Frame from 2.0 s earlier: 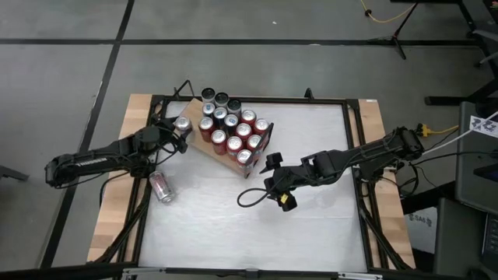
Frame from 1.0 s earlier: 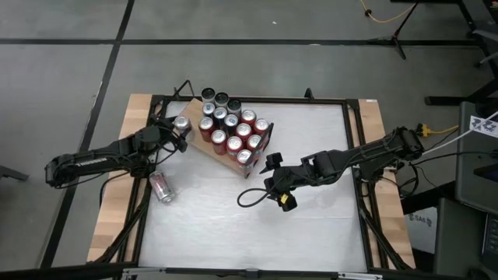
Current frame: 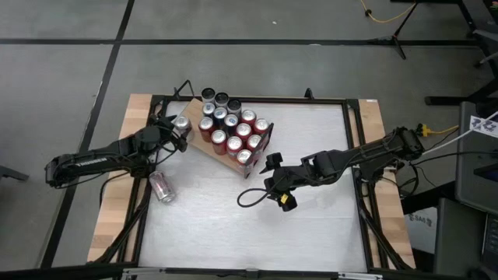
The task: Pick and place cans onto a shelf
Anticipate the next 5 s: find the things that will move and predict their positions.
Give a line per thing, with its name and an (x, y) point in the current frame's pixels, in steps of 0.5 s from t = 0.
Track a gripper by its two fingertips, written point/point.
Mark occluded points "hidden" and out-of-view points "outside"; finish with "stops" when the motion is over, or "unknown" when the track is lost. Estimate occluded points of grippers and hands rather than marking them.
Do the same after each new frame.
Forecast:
robot's left gripper: (178, 116)/(191, 128) (178, 111)/(192, 123) (179, 104)/(192, 115) (188, 110)/(194, 124) (198, 153)/(200, 161) (183, 144)/(190, 148) (179, 134)/(185, 136) (174, 128)/(180, 129) (172, 128)/(179, 128) (171, 131)/(177, 130) (176, 127)/(182, 125)

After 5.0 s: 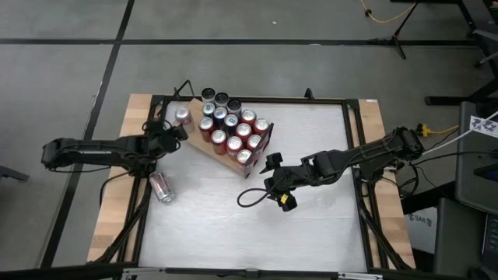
silver soda can: (185, 121) (186, 116) (188, 110) (189, 108) stops
robot's left gripper: (176, 127)/(182, 125) (177, 124)/(183, 121) (179, 120)/(185, 117) (181, 118)/(187, 114) (182, 118)/(188, 115) (185, 123)/(192, 121) (182, 121)/(188, 118) (193, 136)/(199, 135) (185, 159)/(192, 160) (178, 174)/(185, 175) (165, 178)/(178, 180)

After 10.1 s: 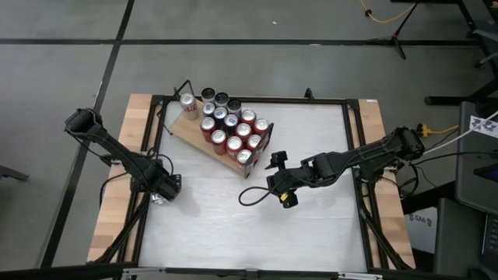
silver soda can: (158, 187) (173, 188) (188, 189) (205, 193) (222, 200) (233, 207) (240, 212) stops
robot's left gripper: (150, 186)/(169, 185) (152, 186)/(171, 185) (176, 187)/(188, 188) (217, 189)/(221, 199) (227, 194)/(227, 208) (241, 201)/(237, 215) (249, 208)/(243, 221) (249, 210)/(244, 223) (250, 208)/(245, 221) (250, 207)/(245, 220) (251, 204)/(246, 220)
robot's right gripper: (271, 191)/(266, 169) (271, 191)/(266, 169) (271, 191)/(266, 169) (264, 200)/(257, 178) (251, 211)/(241, 187) (252, 216)/(239, 193) (252, 215)/(238, 195) (254, 223)/(238, 204) (251, 220)/(238, 204) stops

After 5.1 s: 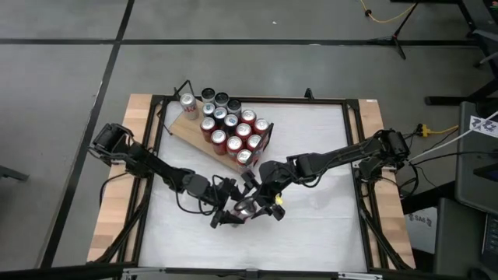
silver soda can: (243, 212) (248, 208) (270, 192) (272, 189) (271, 189) (270, 189) (270, 190) (270, 190) (270, 190) (269, 191) (267, 193)
robot's left gripper: (251, 203)/(246, 220) (246, 204)/(242, 221) (247, 190)/(246, 207) (247, 186)/(247, 205) (247, 185)/(247, 204) (248, 185)/(248, 204) (249, 186)/(248, 205) (249, 191)/(249, 208) (263, 204)/(263, 214) (263, 197)/(264, 205) (258, 196)/(259, 203)
robot's right gripper: (251, 218)/(239, 205) (254, 213)/(244, 199) (267, 199)/(263, 184) (269, 196)/(271, 181) (269, 196)/(271, 181) (268, 198)/(271, 178) (270, 194)/(272, 173) (291, 179)/(295, 158) (282, 183)/(287, 164) (278, 191)/(281, 171) (276, 200)/(276, 179)

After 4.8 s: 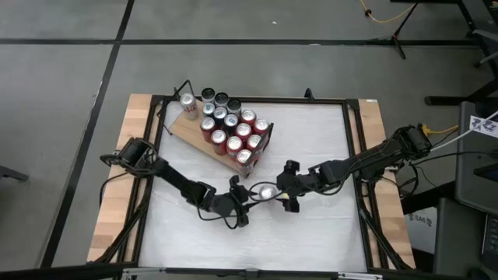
robot's left gripper: (259, 195)/(260, 203) (257, 198)/(259, 206) (258, 196)/(260, 204) (258, 198)/(260, 207) (257, 193)/(261, 212) (256, 190)/(259, 211) (266, 182)/(267, 205) (273, 182)/(274, 205) (271, 184)/(271, 206) stops

